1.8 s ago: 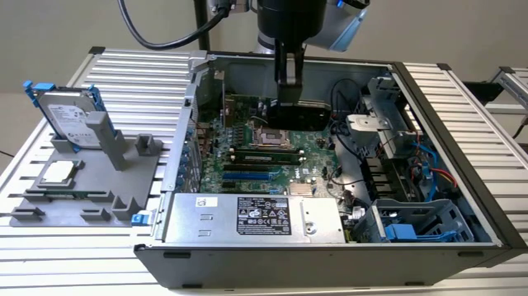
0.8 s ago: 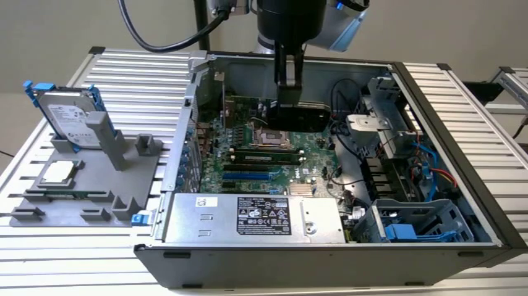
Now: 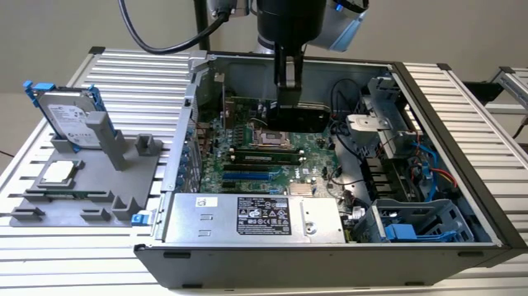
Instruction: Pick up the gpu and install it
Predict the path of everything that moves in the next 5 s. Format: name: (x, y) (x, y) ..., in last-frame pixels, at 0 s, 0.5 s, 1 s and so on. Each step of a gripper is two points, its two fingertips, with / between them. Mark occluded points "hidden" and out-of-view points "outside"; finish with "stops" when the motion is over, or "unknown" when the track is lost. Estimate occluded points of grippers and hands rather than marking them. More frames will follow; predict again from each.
green graphics card with black cooler: (276, 115) (276, 115) (276, 115) (276, 116) (276, 117) (276, 118) (275, 120) (274, 122) (272, 124) stops
gripper: (284, 111)/(284, 111) (284, 111)/(284, 111) (284, 111)/(284, 111) (284, 112)/(284, 112) (284, 115)/(284, 115) (284, 115)/(284, 115) (283, 116)/(283, 116) (281, 119)/(281, 119) (280, 121)/(280, 121) stops

